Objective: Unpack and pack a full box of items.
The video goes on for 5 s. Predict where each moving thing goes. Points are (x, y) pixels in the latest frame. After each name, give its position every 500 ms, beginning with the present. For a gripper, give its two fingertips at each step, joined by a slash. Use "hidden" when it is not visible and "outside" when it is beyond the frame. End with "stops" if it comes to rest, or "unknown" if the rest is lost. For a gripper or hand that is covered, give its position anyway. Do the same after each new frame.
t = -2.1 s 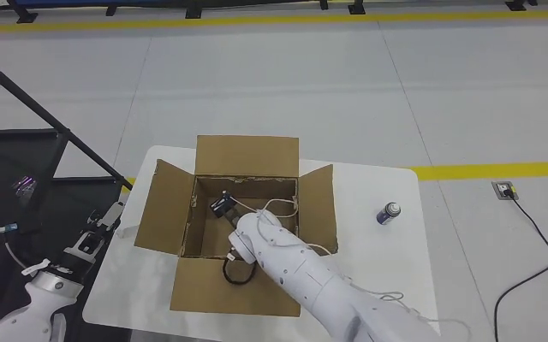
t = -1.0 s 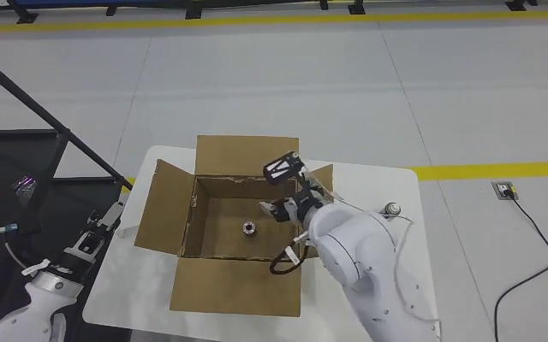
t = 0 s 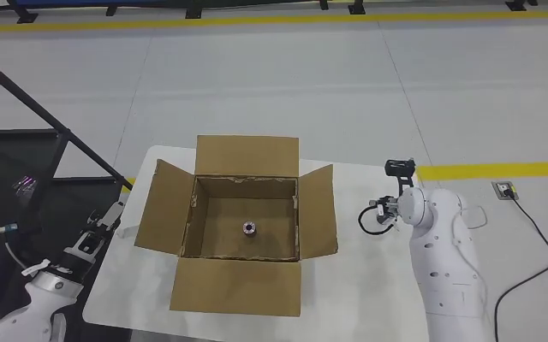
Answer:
dark blue can with silver top: (388, 214) (388, 213) (353, 205) (293, 192) hidden hidden hidden hidden hidden (275, 218) hidden
robot's left gripper: (108, 213)/(120, 205) (108, 213)/(120, 205) (108, 213)/(120, 205) (108, 213)/(120, 205) (108, 213)/(120, 205) (108, 215)/(122, 205) (116, 215)/(134, 206) (145, 214)/(165, 214) (171, 218)/(195, 224) (189, 220)/(215, 225) (191, 221)/(217, 225)
robot's right gripper: (367, 203)/(416, 207) (376, 207)/(410, 211) (379, 180)/(392, 181) (283, 184)/(296, 176) (267, 217)/(276, 209) (262, 223)/(279, 209) (241, 222)/(280, 194) (248, 219)/(292, 190) (316, 206)/(345, 193) (294, 225)/(304, 205) (266, 247)/(279, 222)

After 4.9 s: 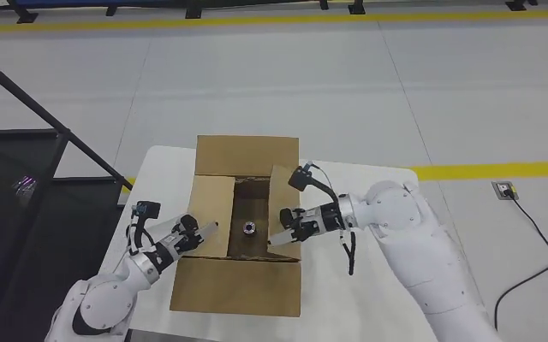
robot's left gripper: (191, 221)/(218, 225) (174, 216)/(198, 217) (133, 232)/(159, 241) (146, 248)/(167, 260) (174, 287)/(183, 301) (185, 291)/(187, 308) (179, 275)/(167, 288) (177, 257)/(163, 264) (185, 241)/(188, 246) (196, 236)/(208, 241) (201, 226)/(217, 230)
robot's right gripper: (270, 244)/(282, 219) (257, 252)/(273, 226) (256, 256)/(272, 226) (252, 242)/(268, 212) (265, 201)/(281, 178) (284, 160)/(310, 157) (276, 158)/(301, 160) (285, 156)/(297, 156) (282, 170)/(286, 163) (276, 187)/(281, 188) (269, 196)/(273, 203)

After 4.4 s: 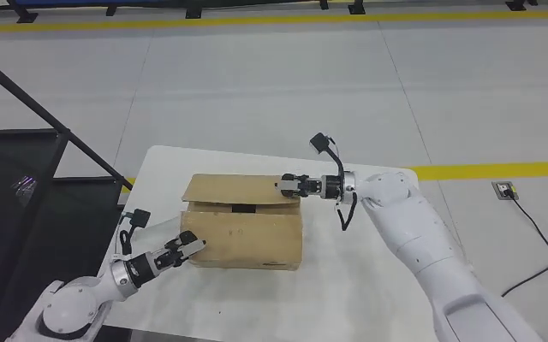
clear packing tape strip: (158, 227) (158, 227) (158, 227) (158, 227) (158, 227) (158, 227) (143, 220) (118, 208) (128, 194) (157, 186) (198, 194)
robot's left gripper: (194, 238)/(204, 243) (203, 229)/(220, 233) (164, 219)/(175, 216) (145, 220)/(150, 210) (155, 250)/(156, 228) (169, 238)/(159, 210) (163, 219)/(147, 194) (133, 203)/(123, 189) (140, 194)/(140, 186) (163, 190)/(172, 183) (183, 194)/(202, 198)
robot's right gripper: (277, 184)/(281, 184) (271, 192)/(275, 200) (267, 203)/(271, 212) stops

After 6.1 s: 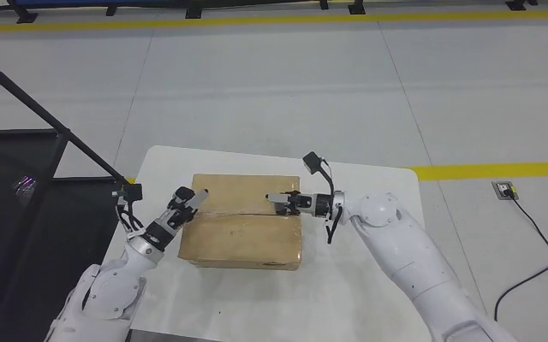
clear packing tape strip: (231, 209) (231, 212) (232, 212) (233, 213) (233, 211) (233, 211) (236, 213) (236, 212) (236, 212) (239, 213) (245, 216)
robot's left gripper: (189, 191)/(206, 192) (170, 191)/(177, 187) (163, 196)/(165, 191) (152, 204)/(148, 199) (159, 205)/(156, 201) (185, 198)/(185, 186) (192, 200)/(190, 189) (183, 200)/(175, 192) (175, 202)/(165, 193) (172, 212)/(169, 200) (186, 221)/(184, 210)
robot's right gripper: (268, 196)/(277, 203) (261, 204)/(282, 203) (264, 201)/(289, 196) (264, 206)/(291, 191) (261, 216)/(284, 196) (275, 200)/(296, 188) (259, 205)/(276, 191) (245, 248)/(260, 215) (229, 225)/(257, 204) (229, 212)/(254, 207) (227, 207)/(249, 209)

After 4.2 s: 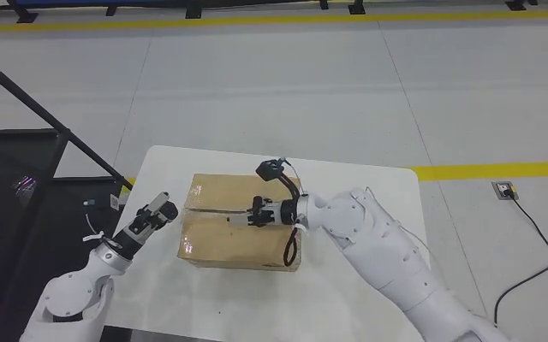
brown cardboard box: (241, 222) (247, 223) (253, 223) stops
clear packing tape strip: (236, 212) (242, 214) (247, 217) stops
robot's left gripper: (171, 205)/(164, 194) (178, 216)/(175, 204) (190, 223)/(188, 212) (193, 225)/(191, 214) (187, 226)/(182, 215) (184, 225)/(177, 215) stops
robot's right gripper: (228, 220)/(256, 206) (230, 208)/(254, 208) (224, 208)/(245, 212) (202, 211)/(225, 216) (189, 212)/(213, 217) (210, 208)/(230, 217) (237, 200)/(250, 211) (254, 196)/(265, 207) (263, 200)/(279, 210) (280, 195)/(294, 211) (281, 190)/(293, 209)

